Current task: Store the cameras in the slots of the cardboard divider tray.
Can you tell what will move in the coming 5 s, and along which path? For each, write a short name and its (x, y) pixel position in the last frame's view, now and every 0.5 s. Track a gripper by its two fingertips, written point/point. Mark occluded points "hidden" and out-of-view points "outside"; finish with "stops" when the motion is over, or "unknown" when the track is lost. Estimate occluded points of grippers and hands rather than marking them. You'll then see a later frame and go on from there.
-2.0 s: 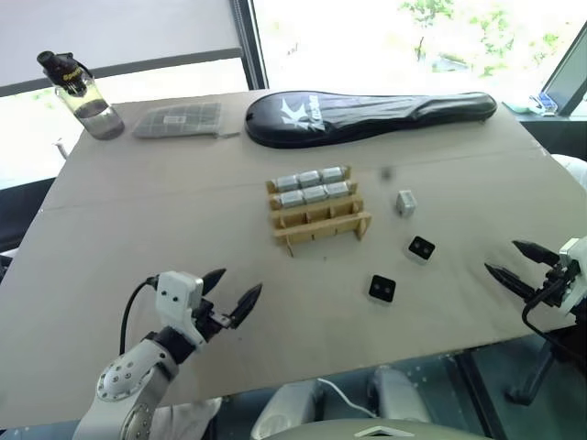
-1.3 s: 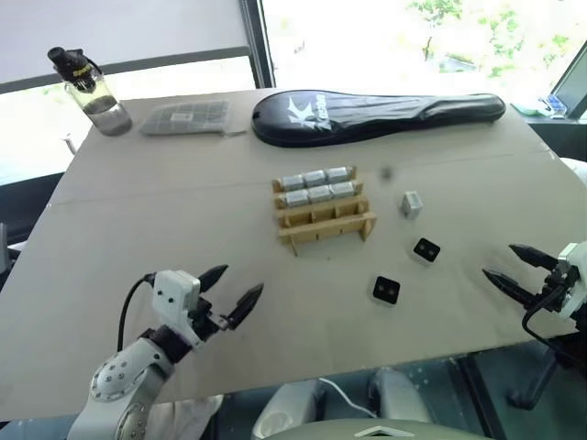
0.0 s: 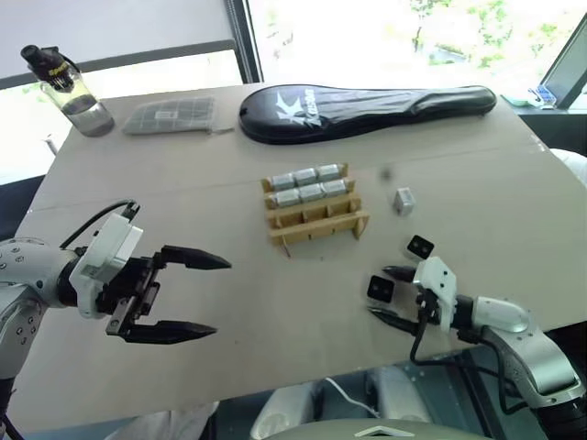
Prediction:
small black-faced silver camera: (380, 291) (380, 272) (318, 203) (295, 210) (292, 214) (290, 212) (284, 207) (279, 203) (282, 204) (291, 211) (294, 214)
small silver camera: (404, 202) (402, 201) (395, 198) (389, 197) (389, 197) (390, 197) (394, 198) (398, 199) (400, 200) stops
cardboard divider tray: (314, 207) (312, 207) (305, 208) (300, 208) (299, 208) (301, 208) (305, 208) (308, 207) (310, 207) stops
left gripper: (232, 266)/(217, 330) (237, 240)/(233, 297) (280, 177)/(289, 213) (287, 188)/(294, 215) (287, 194)/(295, 210) (286, 193)/(294, 208) (282, 191)/(291, 207) (278, 189)/(288, 206) (282, 191)/(293, 208) (291, 200)/(302, 215) (293, 201)/(302, 221)
right gripper: (382, 269)/(367, 308) (380, 258)/(374, 287) (314, 184)/(315, 210) (287, 191)/(293, 219) (283, 195)/(292, 225) (308, 199)/(313, 232) (370, 211)/(365, 247) (431, 223)/(418, 262) (461, 229)/(449, 272) (460, 230)/(449, 273) (456, 232)/(443, 273)

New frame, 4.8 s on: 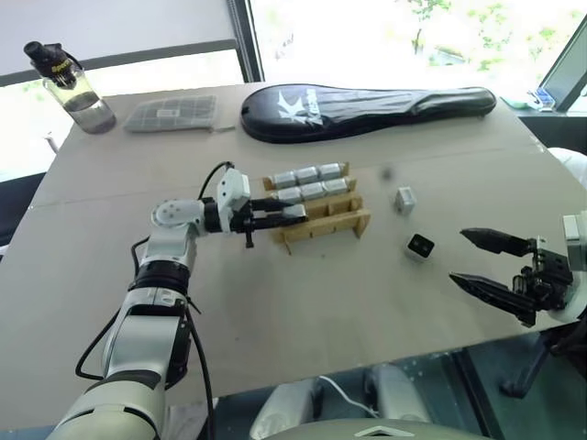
small black-faced silver camera: (294, 214) (292, 215) (290, 217) (291, 218) (289, 218) (287, 218) (285, 219) (283, 219) (283, 218) (288, 217) (292, 217)
small black-faced silver camera: (419, 247) (417, 247) (416, 246) (401, 235) (375, 215) (335, 208) (316, 208) (297, 207) (297, 196) (304, 178) (300, 193)
left gripper: (295, 203)/(306, 218) (290, 197)/(296, 226) (284, 191)/(285, 233) (283, 195)/(281, 239) (291, 193)/(290, 233) (299, 187)/(301, 219) (297, 186)/(302, 211) (295, 184)/(303, 202) (298, 176)/(306, 193) (305, 161)/(313, 178) (304, 177)/(310, 194)
right gripper: (460, 231)/(449, 275) (451, 234)/(434, 271) (442, 238)/(418, 267) (412, 224)/(395, 252) (378, 201)/(371, 229) (333, 189)/(334, 218) (314, 188)/(317, 217) (295, 186)/(299, 216) (325, 193)/(320, 228) (382, 203)/(362, 247) (446, 231)/(425, 277)

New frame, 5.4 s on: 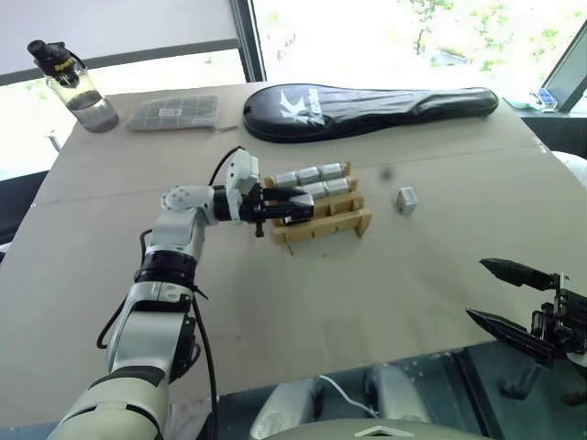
small black-faced silver camera: (295, 216) (295, 216) (294, 216) (293, 217) (289, 217) (290, 217) (286, 218) (283, 219) (281, 220) stops
small black-faced silver camera: (302, 207) (313, 206) (320, 205) (319, 210) (313, 212) (316, 212) (311, 212) (309, 213) (306, 213) stops
small silver camera: (406, 201) (407, 201) (406, 201) (404, 200) (399, 199) (401, 199) (396, 195) (376, 173) (346, 195) (330, 208) (332, 208)
cardboard divider tray: (316, 206) (317, 206) (316, 206) (314, 206) (310, 207) (311, 207) (307, 207) (305, 208) (302, 208) stops
left gripper: (305, 192)/(312, 210) (317, 192)/(323, 209) (324, 192)/(331, 209) (321, 188)/(329, 212) (296, 167)/(303, 208) (239, 190)/(250, 234) (223, 196)/(239, 239) (223, 195)/(239, 238) (219, 194)/(237, 237) stops
right gripper: (479, 260)/(465, 309) (484, 256)/(470, 305) (486, 256)/(473, 304) (484, 247)/(467, 293) (461, 210)/(431, 239) (418, 194)/(393, 204) (406, 188)/(391, 197) (382, 166)/(372, 180) (347, 185)/(348, 201) (328, 196)/(336, 214) (331, 197)/(339, 214)

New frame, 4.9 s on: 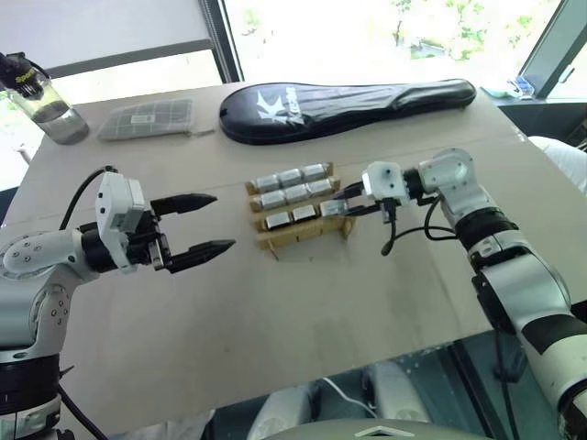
small silver camera: (333, 208) (330, 208) (327, 209) (325, 209) (324, 207) (327, 202) (325, 202) stops
left gripper: (218, 199)/(236, 241) (217, 197)/(235, 240) (214, 197)/(234, 241) (211, 197)/(232, 241) (211, 192)/(233, 237) (218, 191)/(240, 236) (223, 190)/(243, 235) stops
right gripper: (332, 197)/(339, 214) (328, 196)/(337, 214) (324, 199)/(332, 219) (321, 198)/(331, 223) (323, 185)/(334, 229) (333, 162)/(344, 205) (321, 166)/(334, 208) (316, 169)/(329, 209) (316, 171)/(328, 207) (321, 184)/(329, 206) (321, 189)/(329, 206)

